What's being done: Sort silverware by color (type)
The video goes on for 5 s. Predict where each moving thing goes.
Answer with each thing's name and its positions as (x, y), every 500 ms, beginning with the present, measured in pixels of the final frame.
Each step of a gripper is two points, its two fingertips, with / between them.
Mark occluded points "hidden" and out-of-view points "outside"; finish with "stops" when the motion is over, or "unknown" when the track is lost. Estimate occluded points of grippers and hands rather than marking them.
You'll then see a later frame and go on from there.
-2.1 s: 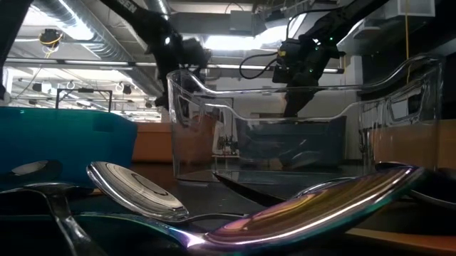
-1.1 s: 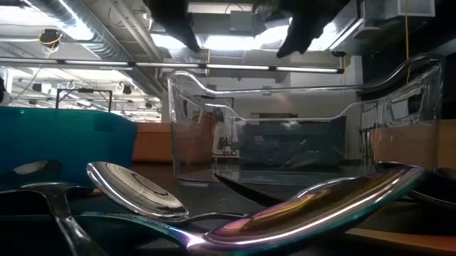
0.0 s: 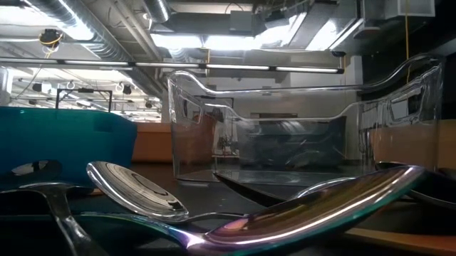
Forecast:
iridescent metal spoon: (427, 185) (427, 185) (427, 185) (427, 185) (427, 185) (427, 185) (427, 185) (426, 187) (419, 187) (411, 184) (416, 187)

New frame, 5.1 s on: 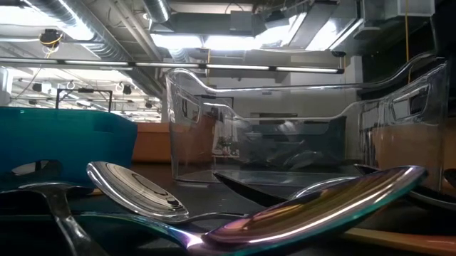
clear plastic bin: (305, 129) (305, 129) (300, 129) (295, 129) (285, 130) (274, 132) (261, 132) (258, 132) stops
iridescent metal spoon: (418, 188) (429, 169) (425, 176) (421, 183) stops

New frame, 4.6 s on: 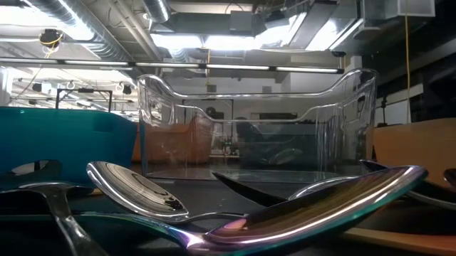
iridescent metal spoon: (420, 185) (419, 185) (421, 183) (421, 183) (415, 183) (415, 183) (422, 167) (425, 158) (425, 128) (413, 51) (330, 63)

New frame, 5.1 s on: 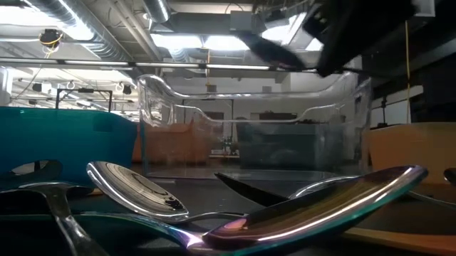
clear plastic bin: (254, 132) (244, 135) stops
iridescent metal spoon: (313, 65) (285, 70) (253, 27) (228, 79) (228, 116) (230, 137) (232, 146) (234, 168) stops
right gripper: (318, 71)/(323, 76) (279, 75)/(284, 80) (237, 26)/(245, 31) (223, 78)/(227, 82) (222, 117)/(226, 121) (226, 140)/(231, 143) (228, 149)/(233, 152) (226, 148)/(234, 152) (224, 138)/(229, 141) (234, 73)/(238, 75) outside

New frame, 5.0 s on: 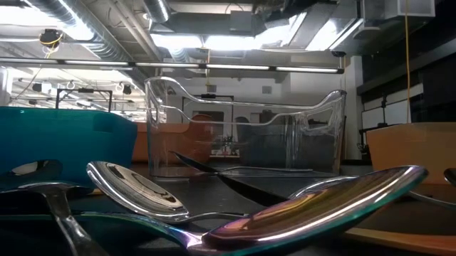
utensil with grey and orange handle: (39, 193) (39, 193) (39, 193) (39, 193) (39, 193) (39, 193) (39, 193) (39, 193) (39, 189) (39, 186) (37, 181)
silver spoon: (28, 174) (28, 174) (28, 174) (28, 174) (28, 174) (28, 174) (28, 174) (28, 174) (28, 173) (27, 173) (9, 171)

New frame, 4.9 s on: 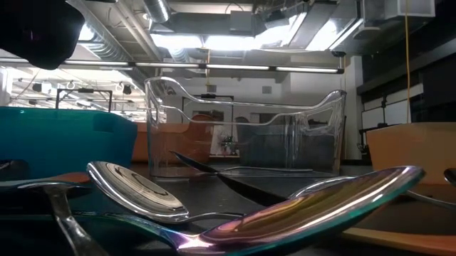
utensil with grey and orange handle: (37, 181) (37, 181) (37, 169) (41, 160) (46, 150) (50, 141) (57, 48) (50, 20) (56, 46) hidden hidden
left gripper: outside outside outside outside outside outside outside (10, 23)/(1, 21) (40, 50)/(31, 53) (28, 105)/(20, 106) (21, 139)/(13, 139)

